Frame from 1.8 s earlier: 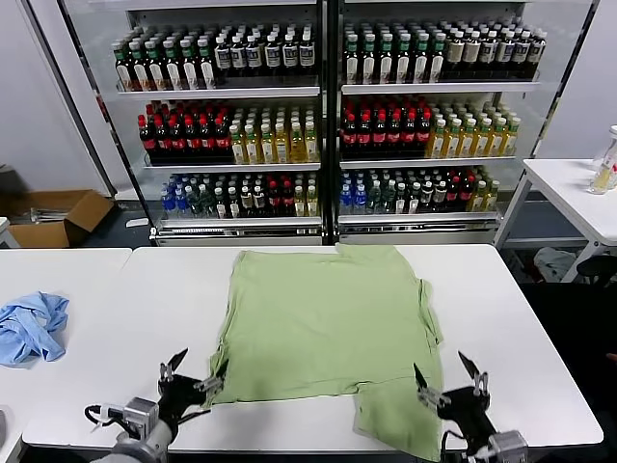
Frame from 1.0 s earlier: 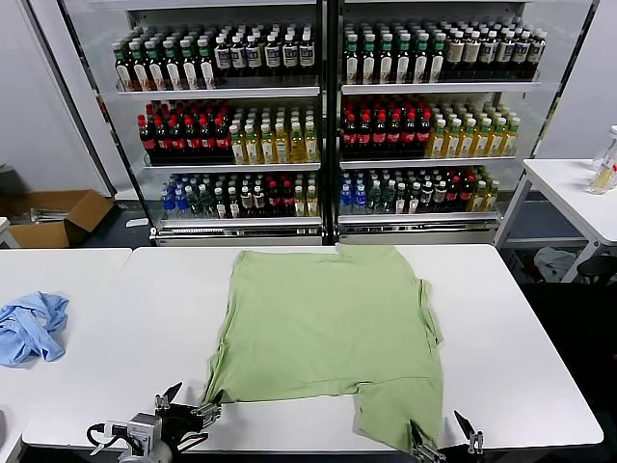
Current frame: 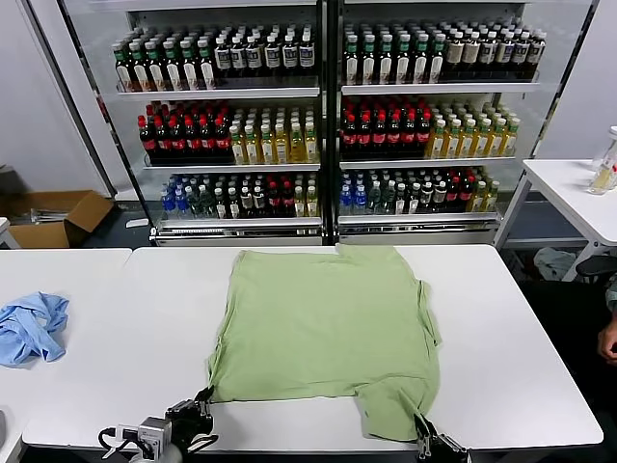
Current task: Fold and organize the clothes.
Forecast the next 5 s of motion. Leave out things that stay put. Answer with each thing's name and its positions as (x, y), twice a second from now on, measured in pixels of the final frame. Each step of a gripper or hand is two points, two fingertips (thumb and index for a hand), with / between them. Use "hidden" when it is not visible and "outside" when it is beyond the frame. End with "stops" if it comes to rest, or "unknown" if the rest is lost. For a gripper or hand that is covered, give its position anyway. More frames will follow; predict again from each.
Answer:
light green polo shirt: (333, 335) (331, 340) (326, 349) (323, 346) (322, 328) (322, 323) (322, 320) stops
human hand: (600, 349)/(609, 363) (601, 350)/(610, 362) (602, 351)/(611, 363) (602, 352)/(611, 365) (602, 353)/(610, 366) (603, 353)/(611, 366) (602, 353)/(611, 366) (602, 353)/(610, 367) (603, 351)/(611, 364) (611, 338)/(614, 347) outside
robot's left gripper: (209, 388)/(211, 389) (203, 387)/(205, 388) (193, 411)/(195, 412) (195, 381)/(197, 381) (206, 342)/(208, 342) (216, 324)/(217, 324) (217, 317)/(218, 318) (215, 323)/(218, 324) (194, 321)/(215, 322) (194, 348)/(229, 351) (200, 356)/(221, 358)
robot's right gripper: (419, 421)/(416, 421) (425, 410)/(422, 411) (430, 426)/(426, 427) (425, 396)/(421, 397) (424, 350)/(421, 351) (423, 336)/(420, 337) (419, 324)/(416, 325) (414, 323)/(410, 324) (431, 322)/(407, 327) (443, 350)/(405, 356) (431, 362)/(412, 365)

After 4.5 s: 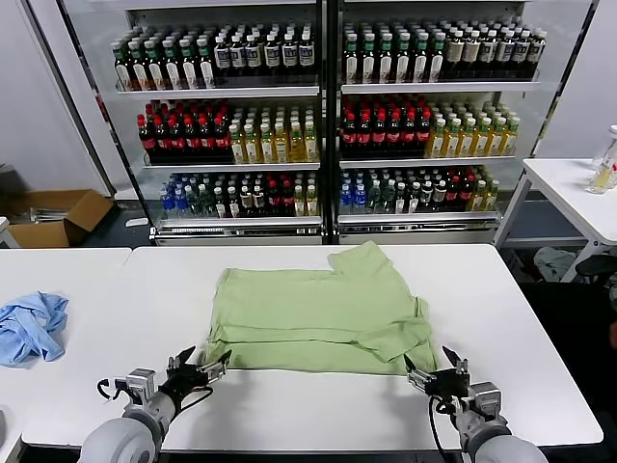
light green polo shirt: (322, 317) (322, 317) (321, 327) (320, 337) (318, 348) (316, 359) stops
robot's left gripper: (194, 348)/(229, 351) (200, 356)/(221, 358) (209, 360)/(212, 360) (202, 370)/(204, 370) (196, 387)/(198, 387) (189, 405)/(193, 406) (170, 372)/(197, 378) (173, 327)/(210, 334) (185, 296)/(218, 300) (188, 297)/(219, 301) (191, 299)/(221, 303)
robot's right gripper: (443, 350)/(405, 356) (431, 362)/(412, 365) (426, 364)/(423, 364) (428, 368)/(425, 368) (431, 391)/(428, 392) (435, 402)/(431, 403) (453, 378)/(424, 385) (452, 310)/(412, 318) (419, 265)/(384, 270) (395, 257)/(364, 260) (385, 267)/(355, 270)

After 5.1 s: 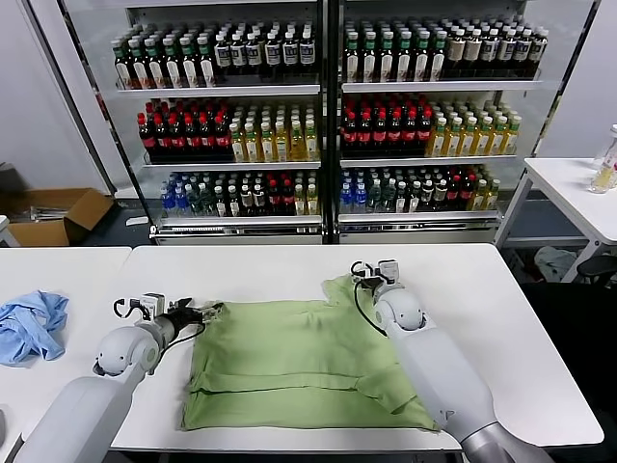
light green polo shirt: (316, 361) (315, 360) (312, 358) (309, 356) (309, 358) (308, 370) (308, 375) stops
robot's left gripper: (191, 299)/(221, 303) (192, 301)/(219, 305) (205, 307)/(214, 308) (206, 297)/(207, 298) (202, 302)/(204, 302) (198, 321)/(200, 321) (202, 338)/(203, 338) (201, 348)/(203, 349) (183, 334)/(204, 338) (176, 361)/(214, 361) (181, 373)/(208, 369)
robot's right gripper: (386, 268)/(356, 271) (382, 271)/(359, 272) (371, 274)/(365, 274) (371, 265)/(369, 265) (388, 273)/(385, 273) (395, 302)/(392, 302) (401, 323)/(398, 323) (401, 338)/(398, 338) (423, 331)/(399, 334) (447, 332)/(406, 335) (447, 331)/(406, 335)

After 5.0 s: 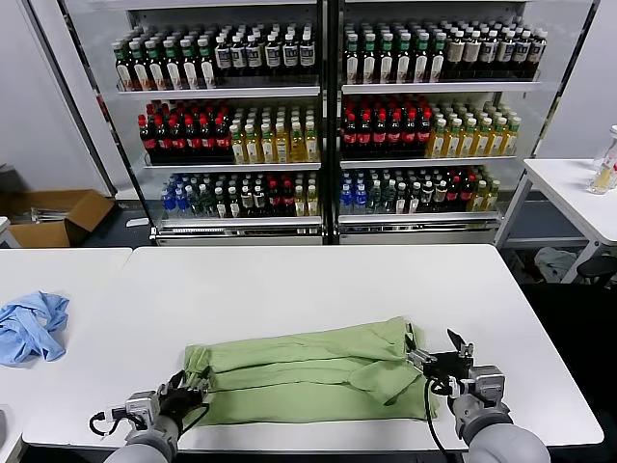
light green polo shirt: (308, 377) (303, 376) (260, 369) (254, 368) (250, 367) (258, 368) stops
robot's left gripper: (181, 373)/(208, 369) (191, 367)/(195, 366) (148, 338)/(151, 338) (111, 321)/(114, 320) (210, 328)/(213, 328) (266, 339)/(269, 339) (287, 335)/(289, 334) (300, 332)/(314, 329) (222, 331)/(257, 326) (192, 349)/(228, 347) (202, 357)/(222, 356)
robot's right gripper: (447, 331)/(406, 335) (446, 331)/(405, 335) (444, 327)/(403, 331) (443, 324)/(402, 329) (450, 327)/(408, 331) (453, 328)/(410, 332) (455, 328)/(413, 332) (452, 325)/(410, 330) (444, 319)/(402, 323) stops

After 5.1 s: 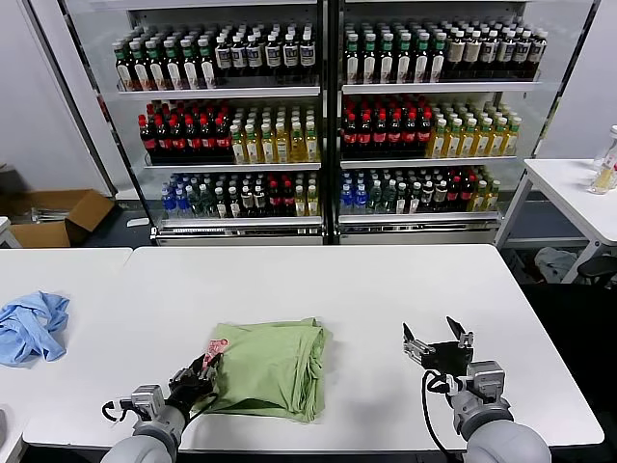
light green polo shirt: (261, 370) (252, 367) (147, 340) (193, 338) (250, 339) (276, 346) (291, 350) (291, 350) (291, 350) (291, 350) (305, 345)
robot's left gripper: (204, 358)/(220, 357) (205, 343)/(206, 343) (112, 303)/(114, 302) (213, 306)/(214, 305) (291, 310)/(292, 310) (314, 305)/(321, 302) (248, 292)/(277, 289) (188, 296)/(228, 297) (179, 300)/(221, 303) stops
robot's right gripper: (447, 319)/(405, 324) (450, 318)/(407, 323) (448, 318)/(406, 323) (454, 323)/(411, 328) (458, 326)/(415, 330) (458, 325)/(415, 330) (441, 317)/(400, 322) (386, 340)/(349, 345) (366, 352)/(330, 356) (351, 356)/(333, 358) (347, 338)/(344, 338)

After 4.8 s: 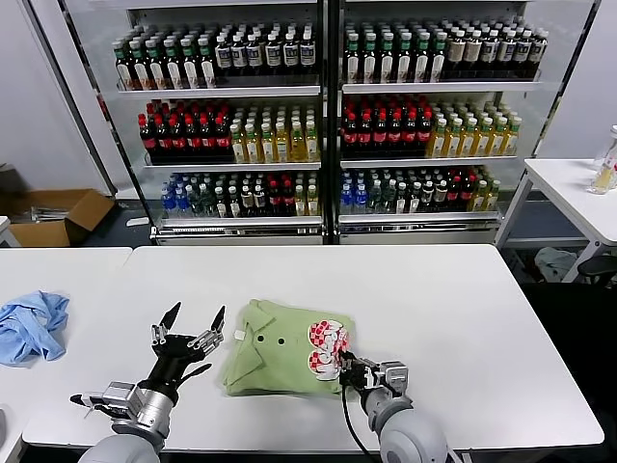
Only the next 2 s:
light green polo shirt: (291, 350) (327, 338) (338, 338) stops
robot's left gripper: (181, 304)/(222, 307) (188, 299)/(230, 306) (196, 299)/(237, 310) (195, 295)/(237, 306) (191, 290)/(233, 301)
robot's right gripper: (342, 353)/(337, 353) (375, 318)/(372, 319) (401, 306)/(390, 308) (429, 282)/(395, 289) (449, 272)/(409, 280)

